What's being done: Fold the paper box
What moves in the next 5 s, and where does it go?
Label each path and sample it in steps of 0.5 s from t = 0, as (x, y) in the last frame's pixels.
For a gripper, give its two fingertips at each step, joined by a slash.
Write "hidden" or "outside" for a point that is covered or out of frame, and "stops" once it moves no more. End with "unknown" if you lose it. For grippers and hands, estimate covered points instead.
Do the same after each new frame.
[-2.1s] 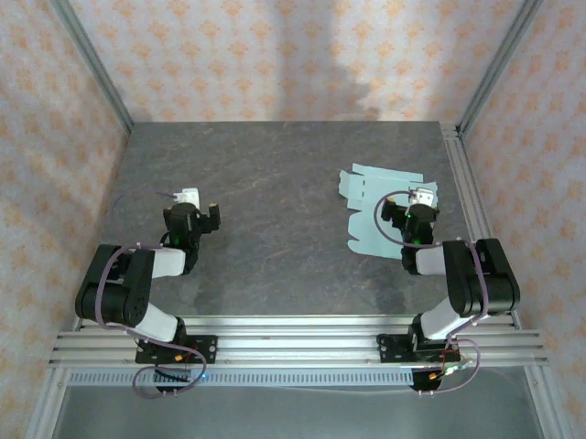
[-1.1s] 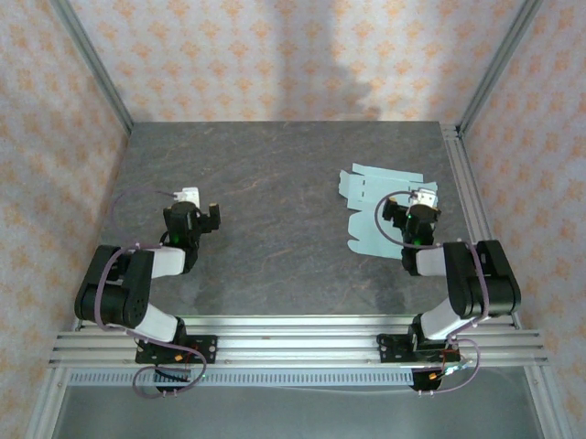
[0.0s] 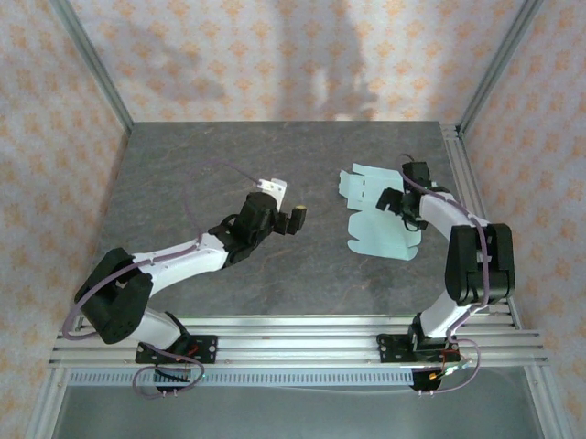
light blue paper box: (385, 209) (380, 209) (360, 205) (350, 209) (340, 213) (331, 216) (328, 219) (324, 219) (317, 222) (311, 225) (309, 227)
robot's left gripper: (268, 196)/(299, 207) (262, 200)/(293, 206) (249, 202)/(280, 200) (256, 205)/(285, 202) (248, 205)/(278, 202) (249, 213)/(277, 206) (296, 220)/(314, 211) (294, 237)/(313, 230) (275, 240)/(293, 238) stops
robot's right gripper: (386, 205)/(414, 218) (370, 220)/(397, 234) (335, 221)/(363, 232) (338, 199)/(365, 211) (337, 198)/(364, 209) (315, 209)/(340, 221) (350, 190)/(375, 205) (363, 198)/(390, 210) (348, 198)/(368, 203) (341, 208)/(353, 212) (345, 212)/(348, 213)

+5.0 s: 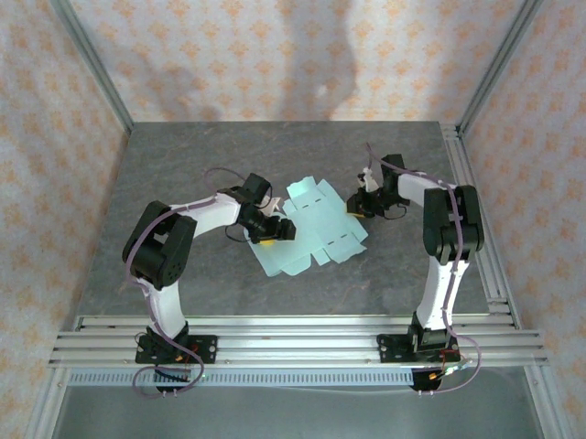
light blue paper box: (309, 227) (309, 228) (308, 229) (307, 230) (310, 229) (319, 225) (321, 221) (307, 227) (302, 233) stops
robot's left gripper: (274, 242)/(293, 240) (274, 242)/(293, 240) (273, 244)/(292, 242) (273, 244)/(292, 242) (273, 244)/(292, 242) (244, 222)/(272, 216) (239, 223)/(267, 218) (250, 202)/(274, 205) (270, 196)/(285, 200) (278, 202)/(288, 204) (273, 205)/(286, 208)
robot's right gripper: (345, 212)/(348, 213) (348, 212)/(349, 212) (347, 212)/(355, 212) (345, 215)/(358, 216) (347, 219)/(347, 219) (355, 216)/(355, 216) (363, 211)/(363, 211) (346, 217)/(346, 217) (342, 217)/(342, 217) stops

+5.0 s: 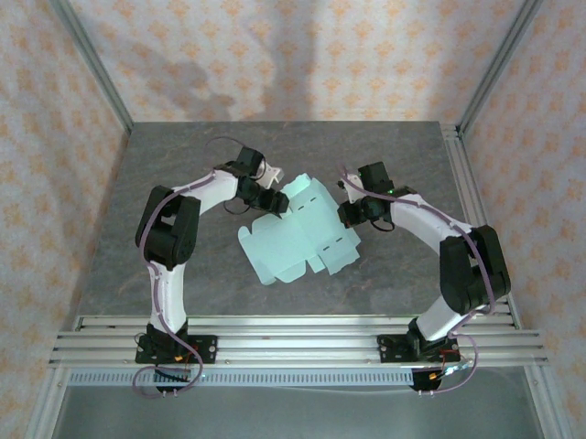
robot's left gripper: (273, 206)/(286, 208) (280, 204)/(290, 206) (291, 211)/(301, 214) (291, 222)/(302, 224) (292, 220)/(299, 221) (294, 222)/(295, 222) (291, 210)/(299, 212) (293, 169)/(313, 170) (302, 176)/(321, 178) (310, 175)/(327, 180) (310, 184)/(325, 188)

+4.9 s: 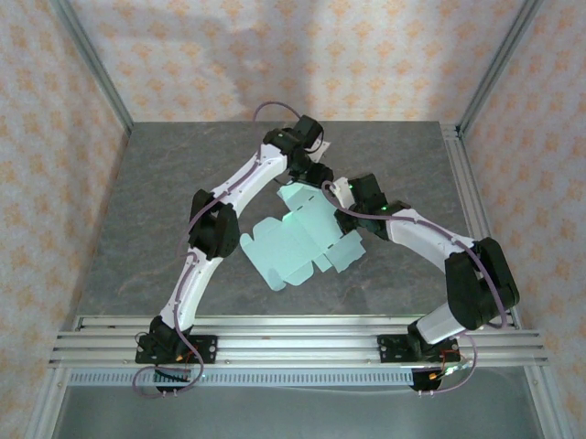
robot's left gripper: (312, 181)/(327, 185) (308, 189)/(321, 189) (312, 189)/(325, 187) (317, 192)/(329, 190) (323, 194)/(327, 193) (322, 196)/(329, 194) (322, 197)/(330, 195) (321, 198)/(332, 194) (297, 199)/(325, 191) (272, 183)/(302, 174) (256, 190)/(288, 187)
robot's right gripper: (340, 213)/(340, 213) (339, 214)/(339, 214) (339, 213)/(339, 213) (339, 212)/(339, 212) (340, 212)/(340, 212) (341, 212)/(341, 212) (341, 213)/(341, 213) (342, 213)/(342, 213) (339, 209)/(339, 209) (341, 218)/(341, 218) (340, 214)/(356, 211)

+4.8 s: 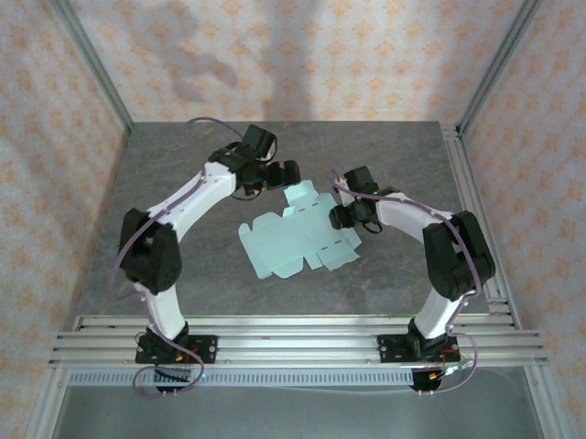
robot's left gripper: (264, 185)/(295, 178) (253, 215)/(283, 215) (252, 217)/(282, 217) (252, 217)/(282, 218) (252, 217)/(282, 218) (244, 217)/(272, 215) (244, 218)/(273, 215) (246, 218)/(274, 216) (246, 219)/(274, 217) (233, 217)/(259, 207) (218, 222)/(245, 211)
robot's right gripper: (335, 220)/(348, 216) (340, 214)/(356, 213) (340, 224)/(349, 226) (340, 225)/(345, 226) (340, 227)/(342, 227) (339, 227)/(340, 227) (337, 227)/(342, 227) (339, 227)/(340, 227) (340, 227)/(340, 227) (336, 223)/(336, 223) (343, 214)/(343, 214)

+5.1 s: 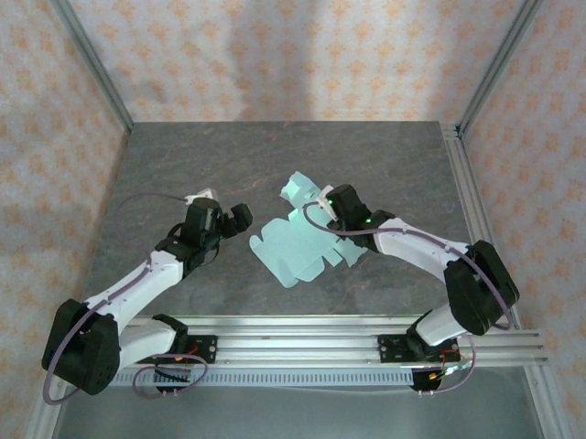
robot's left gripper: (217, 222)/(245, 211) (209, 207)/(233, 192) (229, 181)/(255, 174) (248, 174)/(273, 172) (260, 171)/(278, 172) (273, 176)/(287, 180) (267, 167)/(276, 169) (284, 183)/(292, 186) (282, 197)/(290, 200) (285, 198)/(293, 201) (286, 202)/(294, 206)

